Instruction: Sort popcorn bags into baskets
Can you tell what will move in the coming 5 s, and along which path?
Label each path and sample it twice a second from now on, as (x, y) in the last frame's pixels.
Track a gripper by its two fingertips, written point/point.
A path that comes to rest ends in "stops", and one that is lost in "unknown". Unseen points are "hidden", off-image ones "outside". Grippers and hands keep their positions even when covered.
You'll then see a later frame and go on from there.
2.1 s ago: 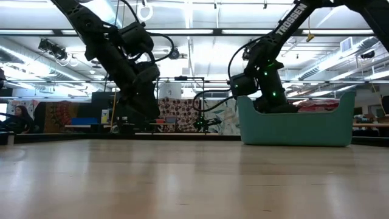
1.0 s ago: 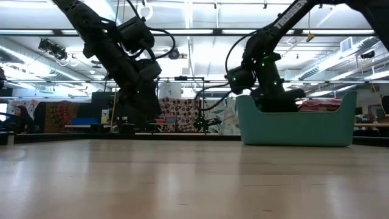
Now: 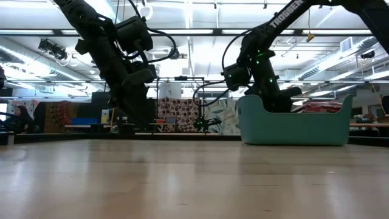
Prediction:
teal plastic basket: (295, 123) (302, 123) (306, 123) (304, 123) stops
red popcorn bag: hidden hidden hidden hidden hidden hidden hidden (11, 150) (127, 146) (159, 145) (165, 141)
robot's left gripper: (143, 125)/(148, 122) (135, 128)/(138, 127) (135, 128)/(138, 127) (135, 128)/(138, 127) (106, 99)/(108, 94) outside outside outside (114, 95)/(105, 92) (129, 123)/(125, 123) (133, 156)/(132, 160)
robot's right gripper: (286, 130)/(279, 131) (300, 139)/(289, 140) (306, 148)/(304, 149) (288, 124)/(288, 124) (260, 95)/(260, 95) (225, 64)/(225, 64) (220, 15)/(220, 15) outside (213, 38)/(215, 41) (189, 101)/(215, 126) (163, 132)/(185, 154)

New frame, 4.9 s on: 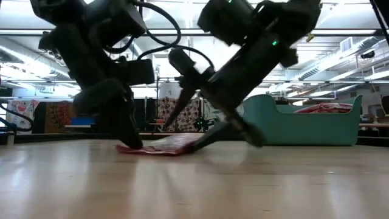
teal plastic basket: (302, 122) (302, 122) (302, 122) (297, 122) (294, 122) (294, 122) (295, 122) (297, 122) stops
red popcorn bag: (163, 145) (171, 127) (236, 68) (264, 97) (276, 112) (280, 109) (286, 108) (291, 116) (289, 118) (290, 119) (286, 120)
robot's left gripper: (133, 149)/(131, 152) (142, 150)/(144, 149) (132, 71)/(134, 64) outside outside outside outside outside outside outside outside
robot's right gripper: (171, 138)/(195, 159) (172, 116)/(177, 121) (236, 64)/(238, 64) (284, 87)/(286, 87) (281, 118)/(289, 117) (278, 116)/(284, 116) (291, 108)/(293, 107) (290, 121)/(294, 121) (277, 128)/(287, 128) (282, 130)/(292, 129) (269, 97)/(279, 98)

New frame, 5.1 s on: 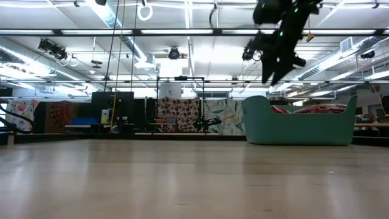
robot's left gripper: outside (169, 20)/(170, 16) (157, 55)/(158, 53) (155, 37)/(156, 35) (134, 22)/(133, 20) (107, 51)/(106, 49) (101, 54)/(100, 52) (101, 53)/(100, 51) (101, 53)/(100, 51) (98, 50)/(96, 48) (98, 50)/(96, 48)
robot's right gripper: (264, 87)/(273, 89) (256, 51)/(255, 53) (267, 57)/(266, 61) (275, 10)/(272, 15) outside outside (350, 6)/(340, 12) (330, 34)/(323, 39) stops

